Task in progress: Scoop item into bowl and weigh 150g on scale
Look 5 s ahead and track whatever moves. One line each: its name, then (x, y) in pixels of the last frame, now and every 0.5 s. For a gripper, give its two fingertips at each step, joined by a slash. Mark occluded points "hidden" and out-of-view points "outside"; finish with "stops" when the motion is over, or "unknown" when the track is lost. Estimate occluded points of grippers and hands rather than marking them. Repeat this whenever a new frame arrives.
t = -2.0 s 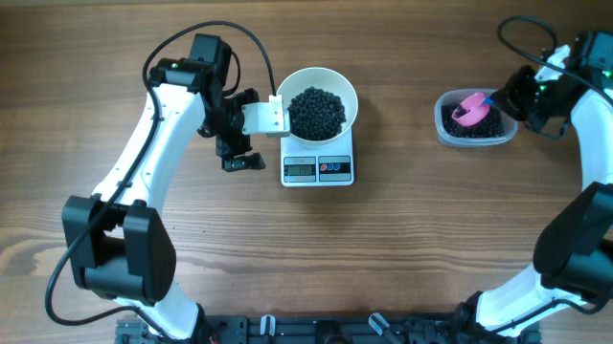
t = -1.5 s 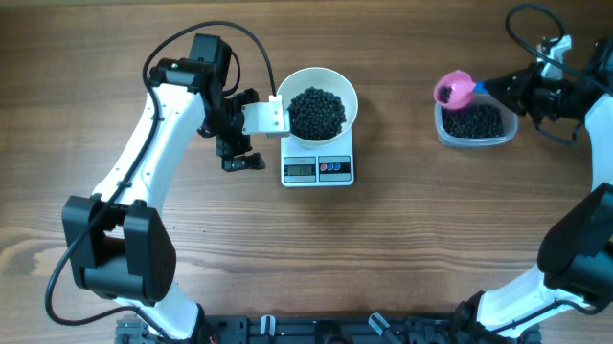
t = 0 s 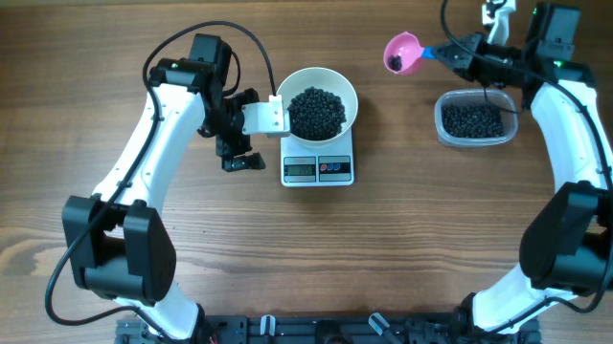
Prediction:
pink scoop with blue handle: (416, 53) (468, 75) (491, 110) (489, 109) (481, 108) (472, 107) (471, 89) (452, 72) (362, 57) (342, 57) (340, 58)
robot's right gripper: (435, 52)/(435, 52) (494, 81)/(494, 81) (515, 111)/(515, 112) (490, 101)/(491, 102) (475, 99)/(476, 100) (482, 100)/(483, 100) (500, 105)/(500, 105) (474, 56)/(474, 56) (371, 44)/(371, 44) (360, 52)/(360, 52) (351, 54)/(352, 54)

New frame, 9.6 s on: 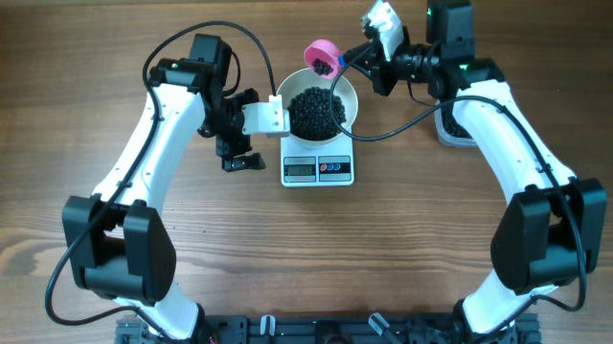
pink scoop with blue handle: (334, 58) (334, 58) (334, 58) (336, 59) (338, 59) (347, 50) (373, 38) (421, 74) (468, 110) (488, 111) (498, 118)
robot's right gripper: (346, 57)/(347, 57) (346, 57)/(347, 57) (346, 57)/(347, 57) (346, 57)/(347, 57) (347, 58)/(347, 57) (351, 49)/(352, 49) (396, 28)/(396, 28) (463, 62)/(464, 63) (488, 109)/(489, 109) (503, 107)/(504, 108) (501, 93)/(522, 118)

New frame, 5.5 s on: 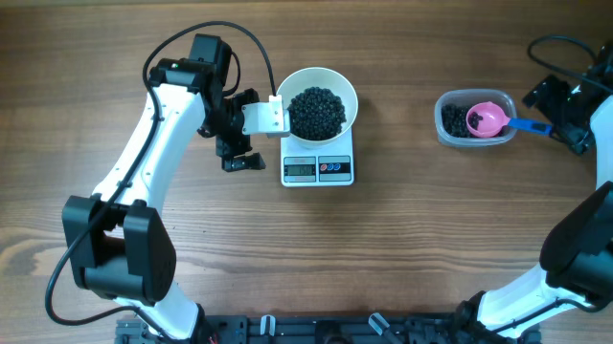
robot's right gripper: (532, 102)/(567, 134) (520, 5)/(548, 24) (387, 72)/(414, 79) (369, 137)/(408, 134) (357, 164)/(395, 143) (353, 149)/(390, 127) (347, 149)/(379, 118) (329, 172)/(347, 131) (321, 182)/(337, 142) (318, 171)/(336, 131) (351, 137)/(382, 105)

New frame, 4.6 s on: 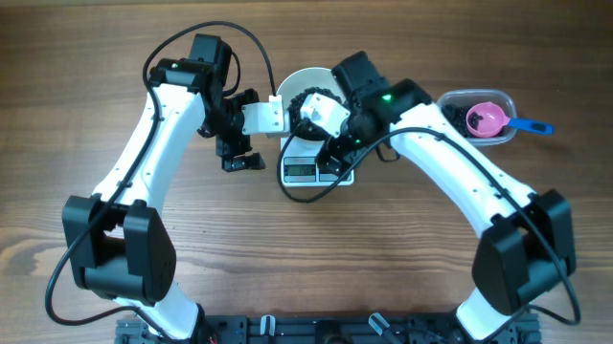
robot's right gripper: (322, 166)/(342, 127) (351, 137)/(382, 105) (351, 136)/(382, 105) (348, 128)/(379, 96) (348, 129)/(380, 97) (372, 112)/(412, 75) (431, 158)/(494, 110) (454, 178)/(535, 139) (461, 188)/(543, 167) (467, 185)/(542, 172) (434, 179)/(486, 170)

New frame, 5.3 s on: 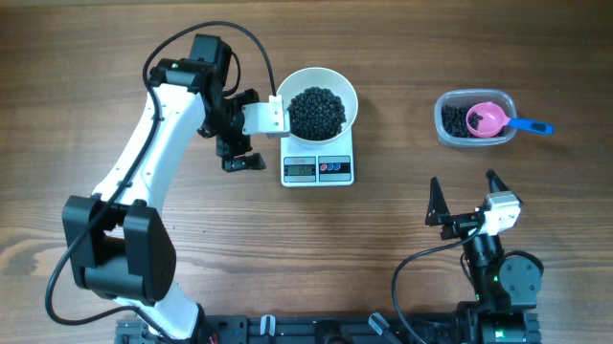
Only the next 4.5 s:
robot's left gripper: (260, 122)/(261, 166) (260, 122)/(261, 166) (260, 122)/(261, 166) (260, 122)/(261, 166) (260, 122)/(261, 166) (260, 122)/(261, 166) (260, 122)/(261, 166) (260, 122)/(261, 166) (264, 120)/(266, 164) (183, 11)/(232, 35)

